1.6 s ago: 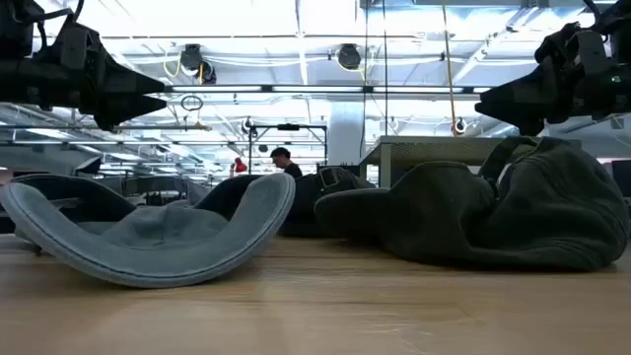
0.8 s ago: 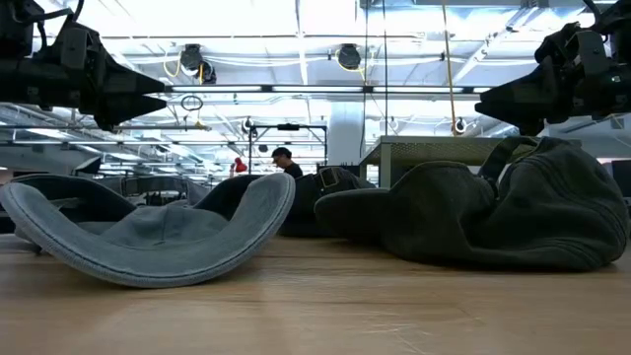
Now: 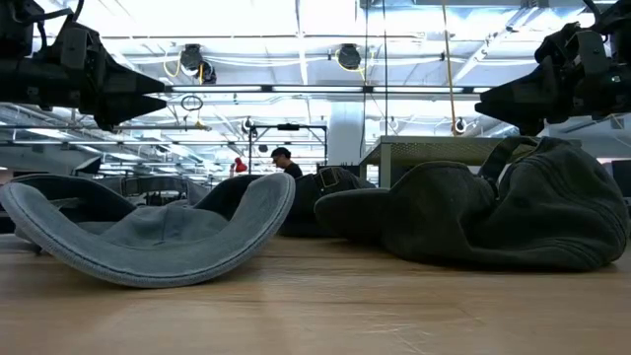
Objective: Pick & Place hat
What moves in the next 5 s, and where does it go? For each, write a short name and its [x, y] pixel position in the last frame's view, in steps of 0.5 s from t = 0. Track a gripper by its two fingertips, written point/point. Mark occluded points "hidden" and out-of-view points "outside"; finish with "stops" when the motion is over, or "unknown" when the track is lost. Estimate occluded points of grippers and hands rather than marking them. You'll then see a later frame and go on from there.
robot's right gripper: [481, 122]/[477, 130] [481, 122]/[477, 130] [480, 118]/[476, 126] [479, 109]/[475, 118] [474, 85]/[472, 95] [458, 47]/[458, 60] [448, 26]/[450, 39] [441, 14]/[450, 26] [435, 4]/[449, 16] [458, 6]/[477, 15] [453, 40]/[470, 46]

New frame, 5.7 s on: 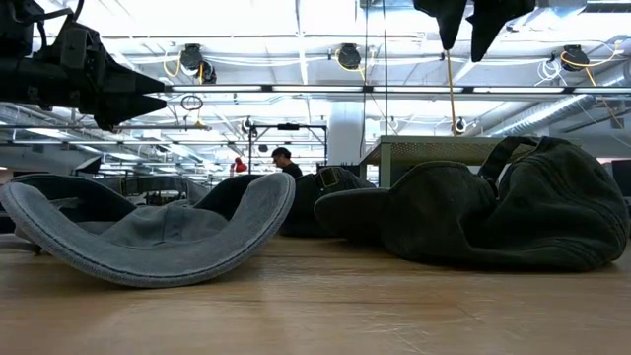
dark green baseball cap: [485, 209] [485, 209] [485, 209] [485, 209] [485, 209] [483, 211] [507, 192] [488, 44] [473, 30] [418, 28] [403, 24]
robot's right gripper: [452, 53]/[479, 62] [439, 90]/[465, 99] [440, 141]/[467, 147] [442, 183]/[470, 190] [423, 209]/[451, 222] [431, 217]/[441, 223] [443, 180]/[444, 181] [438, 49]/[438, 51] [432, 15]/[431, 16] outside outside

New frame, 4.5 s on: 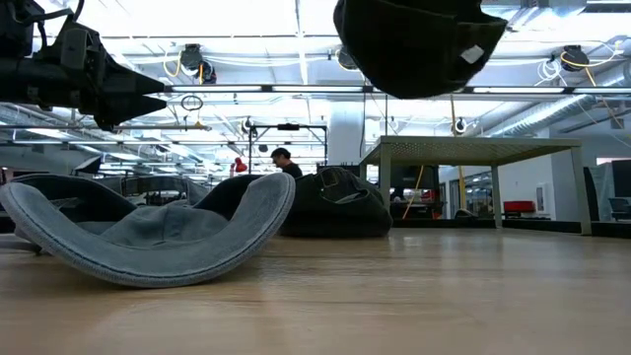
dark green baseball cap: [418, 28] [403, 24] [383, 15] [365, 4] [360, 2] [354, 1] [348, 1] hidden hidden hidden hidden
robot's left gripper: [168, 105]/[165, 89] [168, 105]/[165, 89] [168, 100]/[165, 82] [154, 14]/outside outside outside outside outside outside outside outside

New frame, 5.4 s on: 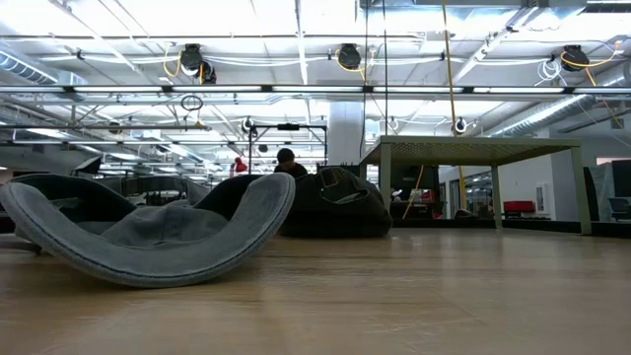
dark green baseball cap: hidden hidden hidden hidden hidden hidden [363, 2] [381, 12] [409, 44] [417, 70] [415, 86]
robot's right gripper: outside outside outside outside outside outside outside outside outside/[399, 1] [399, 26]/[399, 28] [409, 60]/[410, 61]

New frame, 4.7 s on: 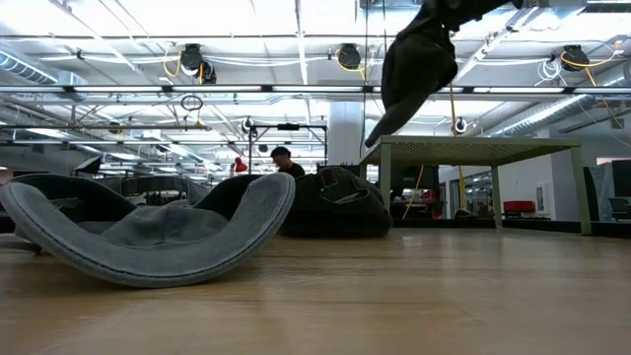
dark green baseball cap: [414, 76] [416, 93] [419, 110] [420, 120] stops
robot's right gripper: [399, 38]/[399, 39] [412, 69]/[413, 70] [428, 97]/[429, 98] [433, 94]/[439, 97] [439, 81]/[455, 89] [408, 45]/[412, 56] [389, 89]/[386, 85] [377, 129]/[371, 121] [374, 127]/[370, 117] [366, 89]/[367, 84] [382, 67]/[375, 68]

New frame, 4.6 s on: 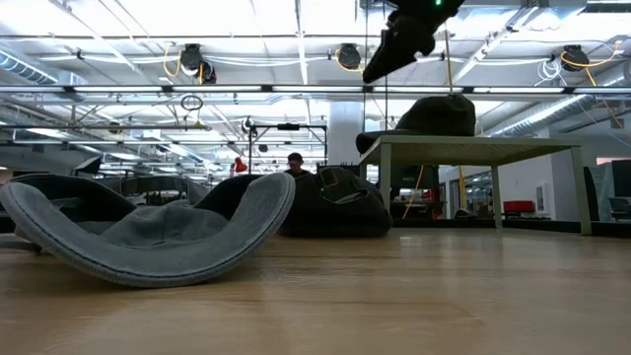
black baseball cap: [332, 203] [332, 203] [332, 203] [338, 202] [366, 194] [423, 189] [500, 185] [530, 183] stops
robot's right gripper: [368, 82]/[368, 79] [381, 72]/[373, 71] [343, 137]/[336, 128] [332, 189]/[324, 176] [369, 159]/[369, 158] [491, 114]/[490, 114] outside outside [475, 85]/[498, 105] [452, 114]/[480, 123] [469, 180]/[499, 193]

